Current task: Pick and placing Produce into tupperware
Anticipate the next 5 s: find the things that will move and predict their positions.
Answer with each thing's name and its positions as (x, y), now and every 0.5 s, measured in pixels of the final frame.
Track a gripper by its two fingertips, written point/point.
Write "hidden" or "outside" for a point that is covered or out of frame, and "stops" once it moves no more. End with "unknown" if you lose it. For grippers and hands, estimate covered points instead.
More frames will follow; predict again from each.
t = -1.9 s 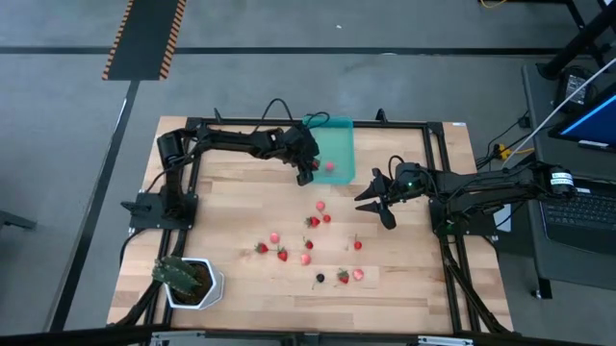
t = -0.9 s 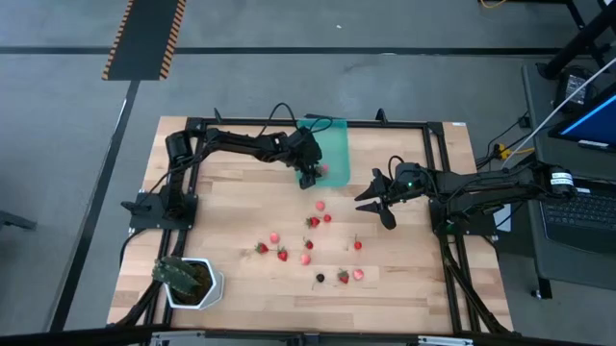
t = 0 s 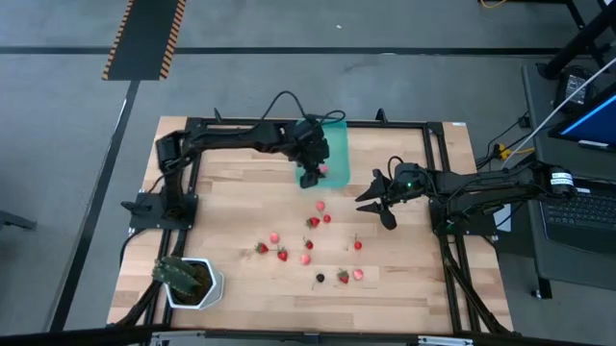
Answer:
robot's left gripper: (325, 164)/(325, 178) (309, 176)/(308, 191) (286, 191)/(283, 207) (276, 200)/(272, 216) (276, 201)/(272, 218) (271, 202)/(267, 218) (267, 203)/(263, 219) stops
robot's right gripper: (357, 209)/(356, 201) (356, 210)/(355, 202) (354, 213)/(352, 205) (353, 215)/(350, 207) (355, 220)/(354, 212) (354, 236)/(354, 227) (354, 240)/(355, 231) (357, 249)/(359, 241) stops

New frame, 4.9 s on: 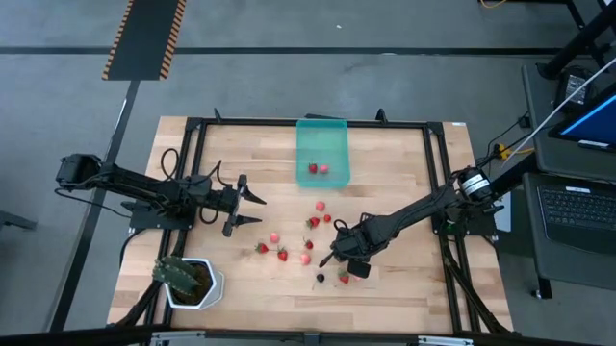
red cherry: hidden hidden hidden hidden hidden hidden hidden hidden (362, 211) (366, 206) (368, 190)
robot's right gripper: (359, 252)/(361, 244) (355, 253)/(357, 245) (352, 253)/(354, 245) (351, 251)/(353, 244) (350, 251)/(352, 244) (345, 237)/(347, 230) (348, 223)/(351, 216) (352, 218)/(354, 210) (358, 217)/(359, 210) (362, 214)/(362, 206) (367, 190)/(371, 184)

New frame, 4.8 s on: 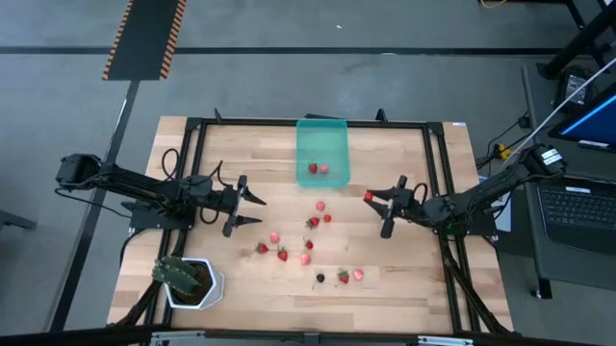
red cherry: (368, 196) (368, 182) (351, 173) (338, 164) (333, 160) hidden hidden hidden hidden hidden hidden
robot's right gripper: (364, 199)/(366, 193) (362, 184)/(366, 178) (347, 176)/(350, 171) (334, 167)/(337, 161) (329, 166)/(330, 161) (329, 161)/(331, 156) stops

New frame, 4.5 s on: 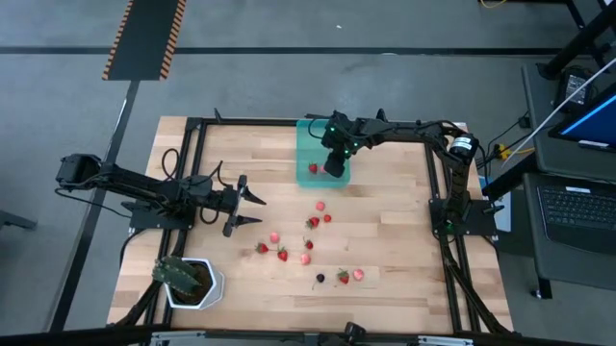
robot's left gripper: (267, 205)/(263, 221) (267, 205)/(263, 221) (267, 205)/(263, 220) (267, 203)/(263, 219) (267, 200)/(263, 217) (267, 204)/(262, 220) (274, 215)/(271, 232) (282, 238)/(276, 254) (280, 236)/(276, 252) (270, 231)/(269, 246) (265, 237)/(264, 253)
robot's right gripper: (329, 163)/(331, 157) (326, 161)/(330, 154) (327, 162)/(331, 153) (339, 181)/(340, 172) (356, 204)/(355, 193) (367, 209)/(366, 198) (369, 218)/(367, 207) (371, 224)/(368, 213) stops

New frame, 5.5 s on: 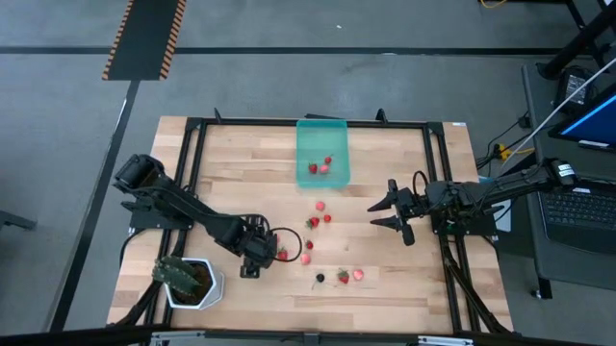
red strawberry: hidden hidden hidden hidden hidden hidden hidden hidden (264, 237) (264, 224) (264, 205)
robot's left gripper: (263, 241)/(262, 257) (263, 243)/(261, 258) (264, 240)/(263, 255) (262, 244)/(261, 257) (262, 247)/(261, 255) (264, 243)/(263, 251) (260, 234)/(260, 242) (266, 234)/(266, 243) (271, 234)/(270, 243) (271, 220)/(271, 229) (269, 198)/(272, 206)

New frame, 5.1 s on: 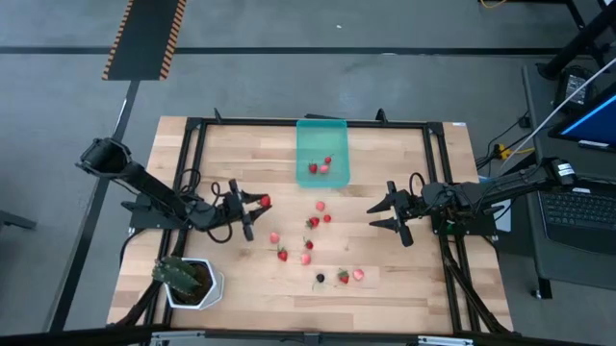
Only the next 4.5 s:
red strawberry: (264, 201) (273, 191) (291, 178) (309, 170) (316, 165) (323, 161) (323, 170) stops
robot's left gripper: (269, 197)/(272, 205) (278, 185)/(281, 193) (297, 175)/(299, 182) (317, 166)/(319, 173) (321, 153)/(323, 160) (325, 159)/(327, 165) (326, 164)/(328, 170) (326, 164)/(330, 175) (327, 168)/(328, 181) (320, 186)/(320, 201)

